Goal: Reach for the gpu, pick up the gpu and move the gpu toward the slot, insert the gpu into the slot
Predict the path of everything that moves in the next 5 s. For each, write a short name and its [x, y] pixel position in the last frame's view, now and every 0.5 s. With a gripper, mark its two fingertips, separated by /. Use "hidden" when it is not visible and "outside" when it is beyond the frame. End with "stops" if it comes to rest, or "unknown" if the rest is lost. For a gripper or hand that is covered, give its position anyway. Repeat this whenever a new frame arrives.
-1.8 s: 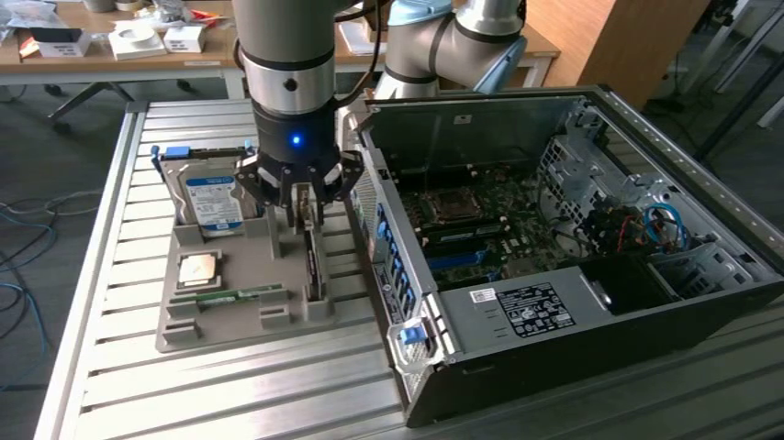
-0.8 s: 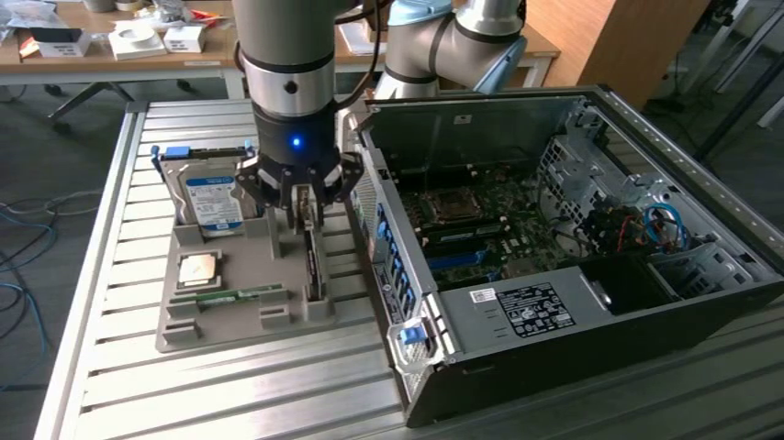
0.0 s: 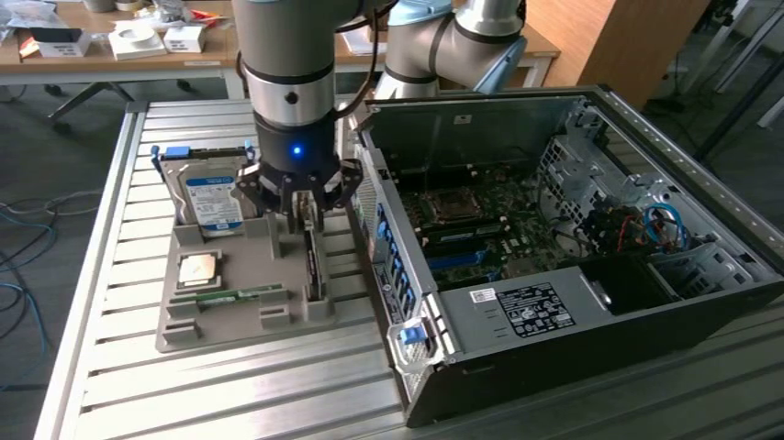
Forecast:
gripper: [321, 229]/[295, 231] [321, 233]/[295, 235] [321, 236]/[296, 238] [321, 237]/[296, 239] [322, 238]/[297, 240] [323, 240]/[298, 242] [324, 242]/[299, 245] [326, 244]/[300, 246] [326, 247]/[301, 249] stops

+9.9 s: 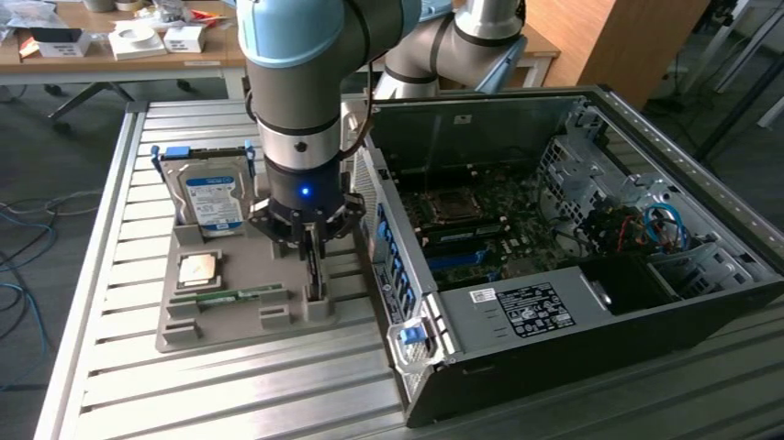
graphics card: [311, 258] [312, 258] [312, 258] [312, 258] [312, 257] [312, 257] [312, 252] [312, 248] [312, 244] [312, 239] [311, 234]
gripper: [323, 256]/[305, 257] [320, 256]/[307, 257] [320, 256]/[307, 257] [320, 256]/[307, 257] [320, 256]/[307, 257] [320, 254]/[307, 256] [320, 250]/[307, 252] [319, 245]/[306, 247] [319, 240]/[306, 242] [319, 235]/[305, 237] [319, 229]/[305, 231]

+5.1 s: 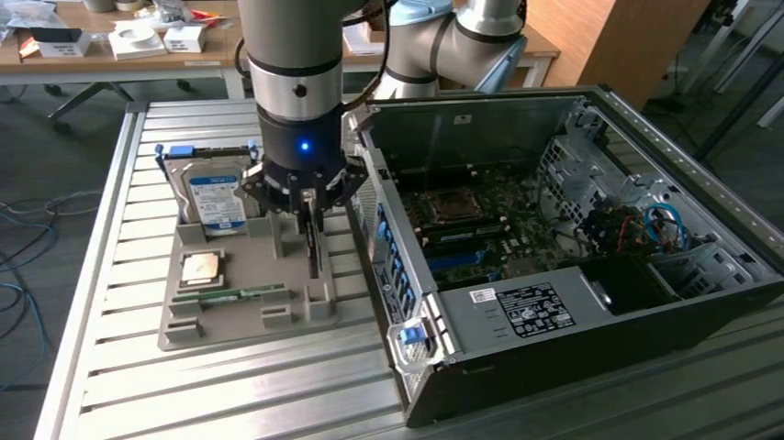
graphics card: [311, 233] [311, 227] [311, 221] [311, 215] [310, 209] [310, 203] [310, 196] [310, 190] [310, 183] [309, 176] [309, 169]
gripper: [319, 228]/[305, 230] [318, 222]/[304, 224] [318, 216]/[304, 218] [318, 210]/[303, 211] [317, 203]/[302, 204] [317, 195]/[302, 197] [317, 187]/[301, 189] [316, 179]/[300, 181] [316, 172]/[300, 173] [316, 165]/[299, 166] [315, 158]/[299, 159]

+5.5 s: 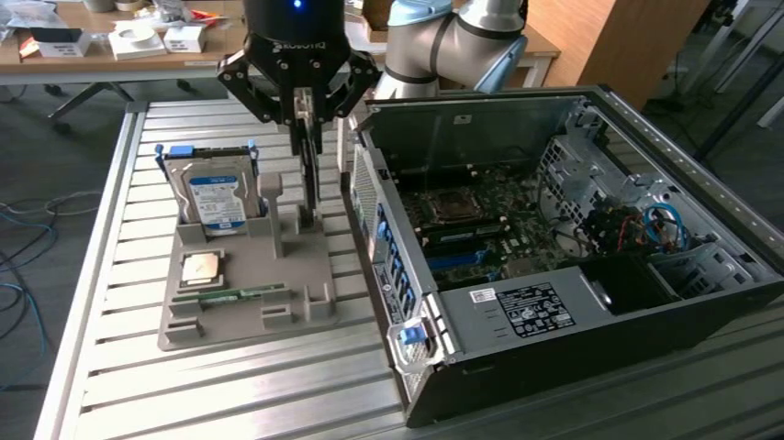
graphics card: [309, 161] [308, 153] [308, 144] [307, 136] [306, 128] [306, 124] [306, 121] [309, 120] [318, 120] [329, 119] [340, 118]
gripper: [315, 151]/[298, 152] [315, 143]/[297, 144] [314, 134]/[296, 135] [314, 124]/[296, 126] [313, 115]/[295, 116] [313, 107]/[294, 108] [313, 107]/[294, 108] [316, 107]/[298, 108] [324, 106]/[305, 107] [333, 105]/[315, 106] [344, 104]/[326, 105]

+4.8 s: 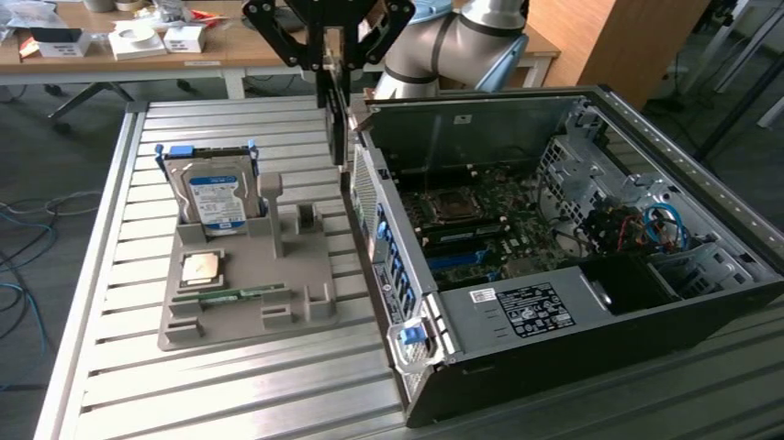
graphics card: [336, 119] [346, 118] [357, 117] [368, 117] [379, 116] [390, 115] [402, 115] [414, 114] [427, 113] [439, 112] [447, 111]
gripper: [339, 105]/[321, 106] [351, 104]/[333, 105] [362, 103]/[345, 104] [374, 102]/[357, 103] [385, 101]/[368, 102] [396, 100]/[379, 101] [407, 99]/[391, 100] [419, 98]/[402, 99] [430, 97]/[414, 98] [441, 96]/[425, 97] [452, 95]/[437, 96]

